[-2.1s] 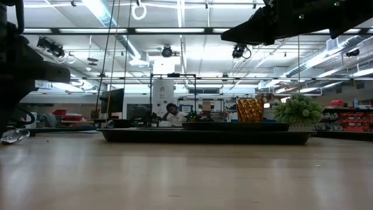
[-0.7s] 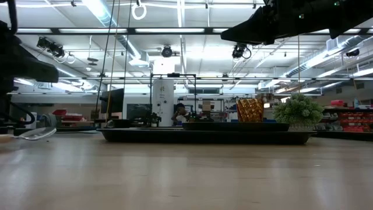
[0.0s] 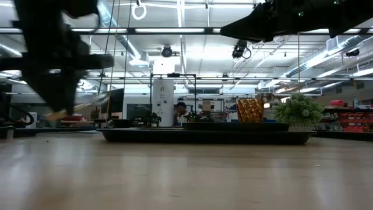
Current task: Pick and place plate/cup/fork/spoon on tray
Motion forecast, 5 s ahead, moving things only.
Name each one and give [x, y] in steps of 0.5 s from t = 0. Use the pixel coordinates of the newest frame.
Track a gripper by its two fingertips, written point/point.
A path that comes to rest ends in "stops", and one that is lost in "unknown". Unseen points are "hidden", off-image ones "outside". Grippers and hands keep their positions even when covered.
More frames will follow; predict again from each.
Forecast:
metal spoon with wooden handle: [78, 107] [116, 115] [146, 121] hidden hidden hidden hidden hidden hidden hidden hidden
robot's left gripper: [61, 114]/[69, 114] [126, 110]/[131, 109] [136, 134]/[142, 134] [134, 136]/[146, 134] [151, 101]/[163, 95] [162, 47]/[167, 38] [156, 22]/[158, 12] [154, 22]/[154, 12] [152, 33]/[152, 24] [140, 41]/[141, 33] [121, 44]/[120, 34]
robot's right gripper: [220, 32]/[220, 33] [221, 31]/[220, 32] [221, 31]/[220, 32] [221, 30]/[221, 32] [228, 32]/[227, 34] [238, 25]/[237, 27] [248, 26]/[246, 29] [257, 36]/[255, 38] [261, 51]/[259, 53] [266, 61]/[264, 63] [268, 53]/[266, 56]

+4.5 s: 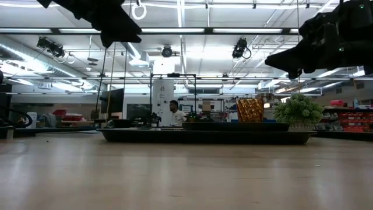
robot's left gripper: [140, 41]/[141, 33] [121, 44]/[120, 34] [111, 57]/[109, 46] [109, 67]/[107, 57] [108, 57]/[106, 49] [101, 44]/[100, 42] [98, 42]/[98, 42] [97, 54]/[97, 54] [95, 50]/[95, 50] [96, 59]/[96, 59] [94, 62]/[94, 62]
robot's right gripper: [266, 61]/[264, 63] [268, 53]/[266, 56] [268, 54]/[266, 57] [271, 61]/[269, 63] [275, 50]/[273, 53] [285, 33]/[282, 37] [293, 27]/[289, 30] [292, 36]/[288, 40] [295, 36]/[291, 39] [293, 40]/[290, 43] [292, 50]/[288, 53]

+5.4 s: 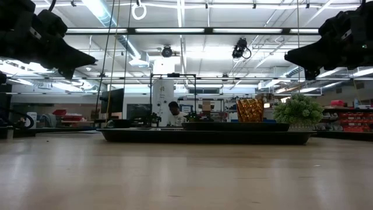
robot's left gripper: [94, 63]/[94, 63] [95, 65]/[95, 65] [98, 56]/[97, 56] stops

